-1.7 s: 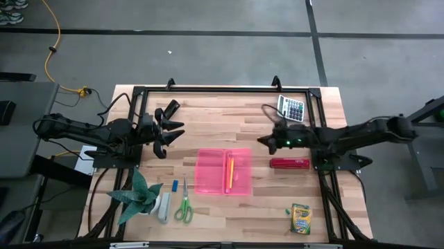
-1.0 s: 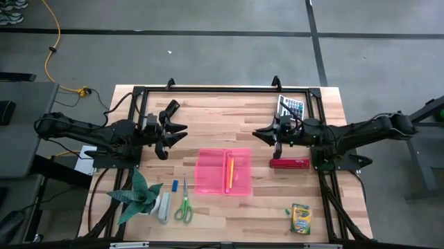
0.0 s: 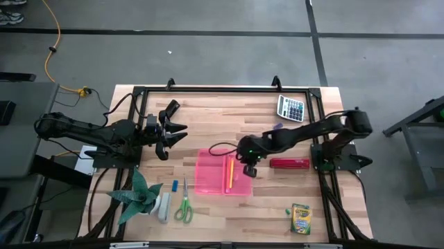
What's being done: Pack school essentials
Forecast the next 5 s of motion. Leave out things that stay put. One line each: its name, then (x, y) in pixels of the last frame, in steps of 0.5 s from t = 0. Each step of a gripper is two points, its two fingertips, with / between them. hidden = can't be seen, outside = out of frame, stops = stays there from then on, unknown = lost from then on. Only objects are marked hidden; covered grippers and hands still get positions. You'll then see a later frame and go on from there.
green-handled scissors: (185, 206) (185, 206) (185, 206) (185, 206) (185, 206) (185, 206) (185, 206) (185, 206) (185, 207) (191, 207) (209, 192)
robot's left gripper: (187, 127)/(187, 133) (187, 127)/(187, 133) (187, 128)/(188, 134) (194, 130)/(195, 137) (196, 163)/(195, 169) (198, 205)/(192, 210) (196, 210)/(190, 213) (194, 209)/(188, 213) (194, 210)/(189, 213) (194, 213)/(193, 213) (217, 185)/(217, 185)
robot's right gripper: (242, 162)/(242, 162) (244, 165)/(244, 163) (245, 159)/(246, 151) (251, 143)/(251, 134) stops

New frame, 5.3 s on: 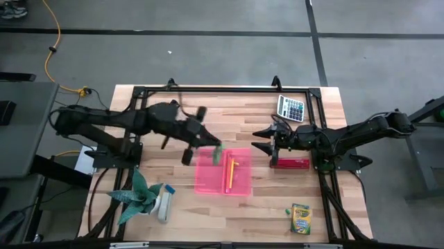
green-handled scissors: (217, 154) (203, 136) (220, 153) (236, 173) (239, 177) stops
robot's left gripper: (220, 144)/(220, 144) (202, 126)/(202, 126) (207, 130)/(207, 130) (242, 163)/(242, 163) (246, 178)/(246, 178) (246, 175)/(244, 176) (245, 168)/(241, 173) (220, 136)/(219, 143) (187, 117)/(187, 123) (186, 116)/(186, 123) (186, 113)/(187, 119)
robot's right gripper: (251, 143)/(252, 135) (252, 141)/(252, 132) (252, 140)/(252, 131) (255, 132)/(255, 123) (255, 131)/(255, 122) (255, 130)/(255, 122) (255, 130)/(256, 122) (255, 131)/(255, 122) (255, 132)/(255, 122) (255, 131)/(255, 123) (264, 121)/(272, 121)

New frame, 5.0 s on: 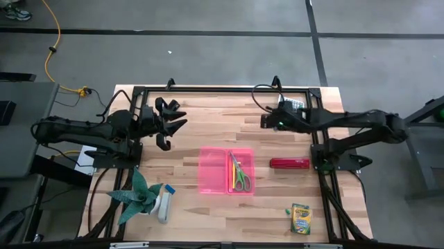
purple eraser: (277, 127) (277, 127) (277, 127) (276, 127) hidden (262, 135) (263, 128) (263, 129) (243, 148) (243, 158) (242, 159)
robot's left gripper: (186, 113)/(187, 119) (186, 113)/(187, 119) (186, 113)/(187, 119) (186, 113)/(187, 119) (186, 113)/(187, 119) (189, 115)/(189, 121) (205, 130)/(205, 135) (208, 131)/(208, 136) (205, 129)/(205, 134) stops
robot's right gripper: (264, 121)/(272, 121) (277, 121)/(285, 125) (275, 125)/(281, 130) (277, 125)/(280, 128) (278, 123)/(281, 125) (263, 137)/(265, 136) (263, 131)/(264, 128) (263, 133)/(264, 129) (244, 152)/(245, 149) (243, 161)/(244, 158) (242, 162)/(245, 155)

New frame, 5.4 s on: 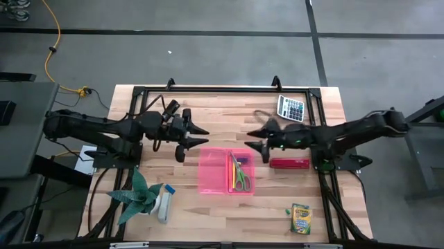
robot's left gripper: (209, 134)/(208, 140) (202, 125)/(202, 131) (196, 124)/(196, 130) stops
robot's right gripper: (244, 144)/(247, 135) (253, 135)/(255, 125) (253, 138)/(254, 127) (253, 138)/(254, 127) (255, 156)/(256, 148) (280, 207)/(284, 201) (284, 216)/(291, 211) (286, 214)/(291, 211) (288, 212)/(290, 211) (271, 191)/(271, 191) (243, 145)/(243, 145)

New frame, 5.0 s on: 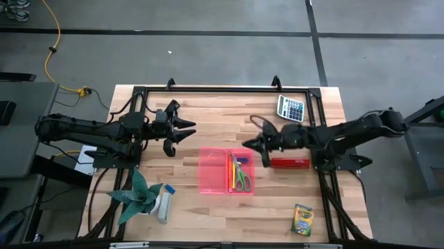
green eraser cap: hidden (241, 133) hidden hidden hidden (244, 168) stops
robot's left gripper: (196, 124)/(196, 130) (196, 124)/(196, 130) (196, 124)/(196, 130) (196, 124)/(196, 130) (196, 124)/(196, 130) (196, 124)/(196, 130) (196, 125)/(196, 130) (197, 133)/(197, 139) (174, 170)/(172, 174) (172, 183)/(169, 187) (172, 185)/(168, 189)
robot's right gripper: (243, 145)/(243, 145) (241, 135)/(241, 135) (241, 150)/(241, 150) (245, 168)/(245, 168) (247, 170)/(247, 167) (246, 152)/(247, 144) (248, 136)/(249, 126) stops

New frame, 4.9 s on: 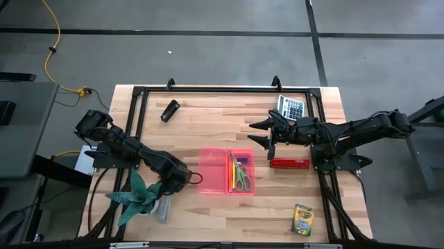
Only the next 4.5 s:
robot's left gripper: (171, 186)/(167, 190) (175, 181)/(172, 185) (182, 170)/(179, 175) (179, 177)/(179, 183) (178, 180)/(178, 186) (177, 177)/(177, 187) (177, 179)/(178, 183) (185, 174)/(185, 178) (195, 127)/(196, 131) (198, 126)/(198, 130)

